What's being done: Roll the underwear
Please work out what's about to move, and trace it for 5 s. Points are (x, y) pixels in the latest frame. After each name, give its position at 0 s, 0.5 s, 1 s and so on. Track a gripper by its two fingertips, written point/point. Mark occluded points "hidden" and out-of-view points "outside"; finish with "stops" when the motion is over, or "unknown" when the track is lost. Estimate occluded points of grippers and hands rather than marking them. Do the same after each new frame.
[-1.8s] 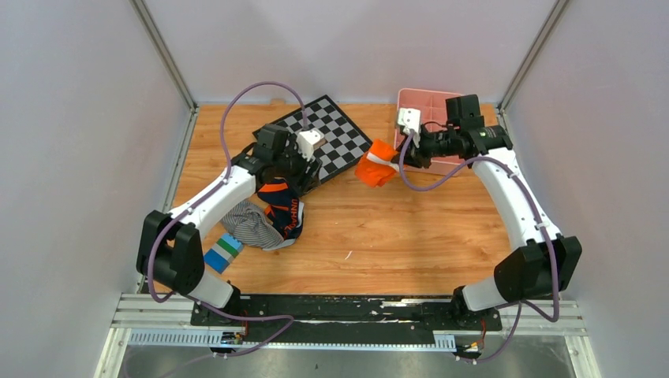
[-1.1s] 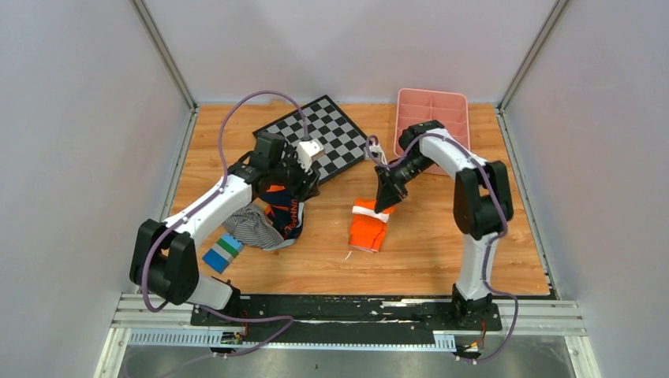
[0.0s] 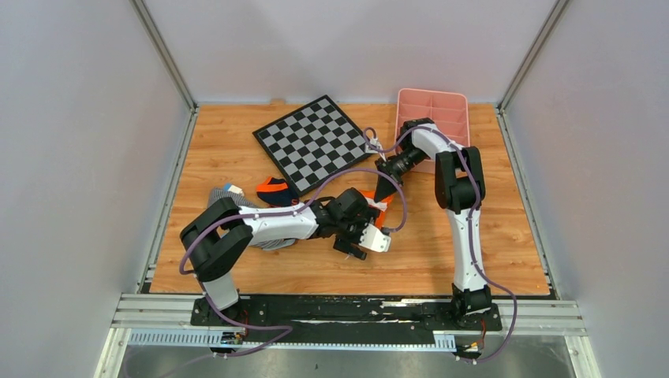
pink compartment tray: (433, 129) (438, 126) (443, 123) stops
robot's left gripper: (364, 218)/(355, 245) (362, 232)/(361, 236) (366, 235)/(366, 235) (366, 249)/(366, 249) (376, 242)/(376, 242) (375, 241)/(375, 241) (375, 241)/(375, 241) (374, 241)/(375, 242) (350, 201)/(355, 211) (300, 157)/(321, 175) (354, 214)/(353, 229)
robot's right gripper: (376, 200)/(376, 199) (377, 200)/(377, 199) (388, 185)/(390, 176) (427, 171)/(439, 148) (397, 239)/(397, 217) (382, 251)/(378, 226) (379, 247)/(375, 230) (376, 241)/(376, 240) (384, 240)/(383, 239) (381, 232)/(381, 231) (382, 230)/(382, 230)

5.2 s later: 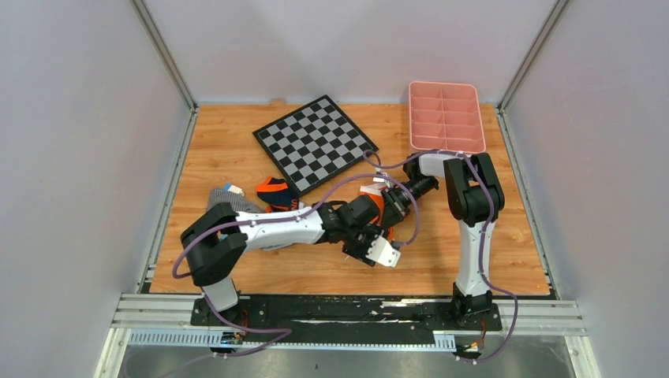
robot's left gripper: (372, 238)/(365, 253) (378, 230)/(371, 243) (375, 230)/(375, 230) (368, 231)/(368, 231) (376, 229)/(376, 229) (378, 230)/(378, 230) (378, 230)/(378, 230) (350, 192)/(356, 198) (340, 179)/(344, 194) (370, 213)/(366, 229) (370, 218)/(369, 222)
robot's right gripper: (382, 230)/(382, 230) (382, 230)/(382, 230) (382, 229)/(383, 229) (415, 176)/(420, 167) (415, 215)/(421, 199) (389, 235)/(387, 216) (382, 231)/(380, 225) (379, 231)/(379, 228) (378, 224)/(379, 224) stops

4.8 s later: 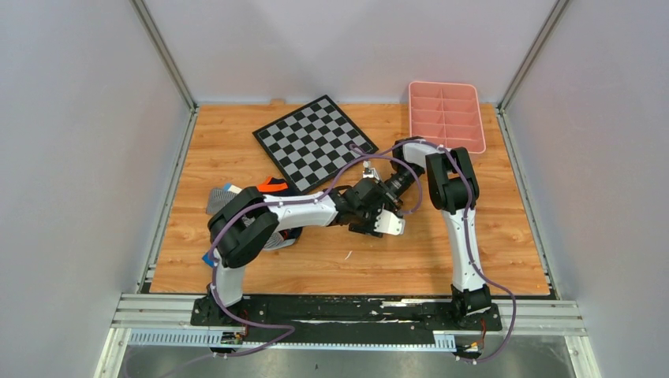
robot's left gripper: (370, 213)/(367, 227) (370, 222)/(370, 223) (371, 232)/(371, 233) (373, 233)/(373, 234) (373, 235)/(373, 235) (368, 232)/(371, 234) (322, 167)/(328, 177) (363, 213)/(360, 229) (370, 217)/(366, 230) (368, 227)/(368, 227) (370, 230)/(370, 230)
robot's right gripper: (377, 225)/(378, 225) (378, 224)/(380, 225) (419, 176)/(429, 160) (391, 231)/(391, 211) (387, 245)/(381, 225) (379, 233)/(379, 231) (376, 230)/(376, 228) (377, 226)/(378, 226) (377, 226)/(378, 226) (381, 221)/(384, 221) (414, 198)/(430, 168)

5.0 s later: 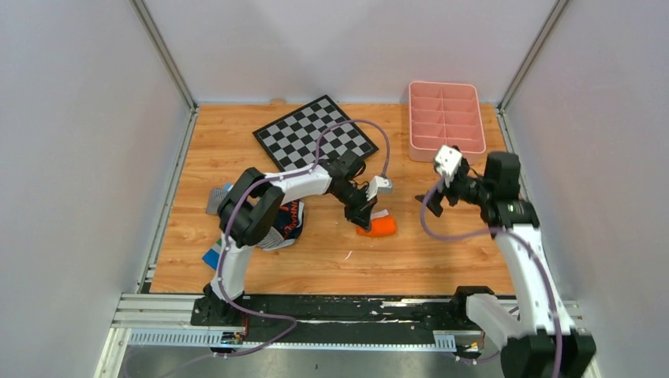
orange underwear with white waistband: (376, 223) (375, 229) hidden (375, 228) (376, 230) (376, 233) hidden hidden (384, 237) stops
robot's left gripper: (370, 231)/(370, 231) (370, 234)/(370, 234) (369, 237)/(370, 238) (341, 202)/(349, 214) (331, 166)/(340, 189) (346, 208)/(343, 231) (364, 222)/(358, 246) (370, 230)/(369, 234) (374, 238)/(373, 243) (384, 238)/(384, 243) (384, 238)/(384, 242)
robot's right gripper: (415, 196)/(432, 167) (393, 243)/(391, 222) (383, 240)/(380, 233) (381, 236)/(379, 231) (378, 233)/(378, 230) (377, 235)/(377, 233) (377, 235)/(377, 233) (378, 235)/(378, 234) (409, 187)/(415, 169) (418, 215)/(426, 193) (395, 245)/(393, 219)

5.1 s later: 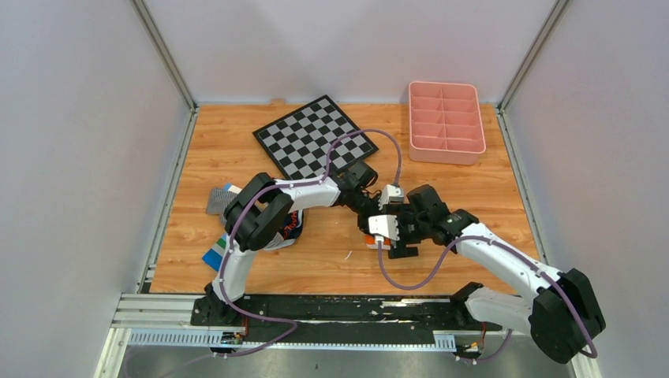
orange underwear with white waistband: (384, 236) (383, 236) hidden hidden hidden (417, 138) (424, 135) (427, 140) (430, 145) (433, 149) (431, 153)
pink compartment tray: (446, 122) (446, 122) (446, 122) (446, 122) (446, 122) (446, 122) (448, 125) (451, 129) (454, 133) stops
robot's left gripper: (383, 237)/(384, 242) (382, 237)/(382, 241) (382, 241)/(382, 244) (379, 241)/(380, 244) (351, 206)/(360, 221) (298, 166)/(310, 189) (290, 178)/(303, 202) (293, 183)/(305, 205) (292, 188)/(304, 209) stops
robot's right gripper: (393, 248)/(390, 219) (392, 246)/(389, 217) (392, 258)/(384, 230) (383, 242)/(382, 233) (388, 237)/(388, 231) (423, 150)/(425, 144) (434, 144)/(434, 139) (433, 153)/(432, 148) (431, 155)/(432, 140) (432, 159)/(434, 143) (431, 161)/(434, 145)

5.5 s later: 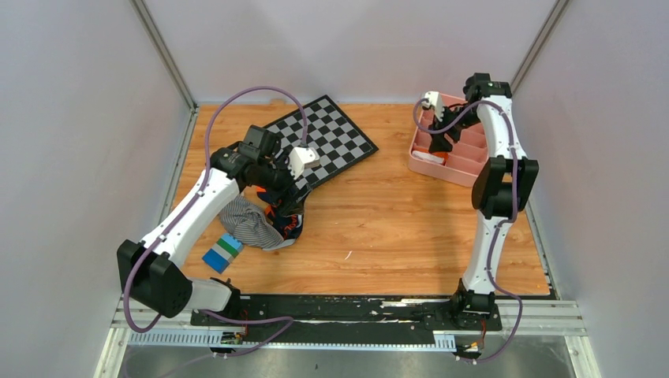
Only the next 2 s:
robot's left gripper: (291, 188)/(303, 211) (291, 188)/(303, 211) (290, 187)/(302, 210) (260, 168)/(285, 181) (240, 159)/(269, 170)
robot's right gripper: (432, 151)/(435, 137) (436, 147)/(436, 146) (435, 163)/(435, 162) (436, 147)/(457, 131) (438, 146)/(466, 142)

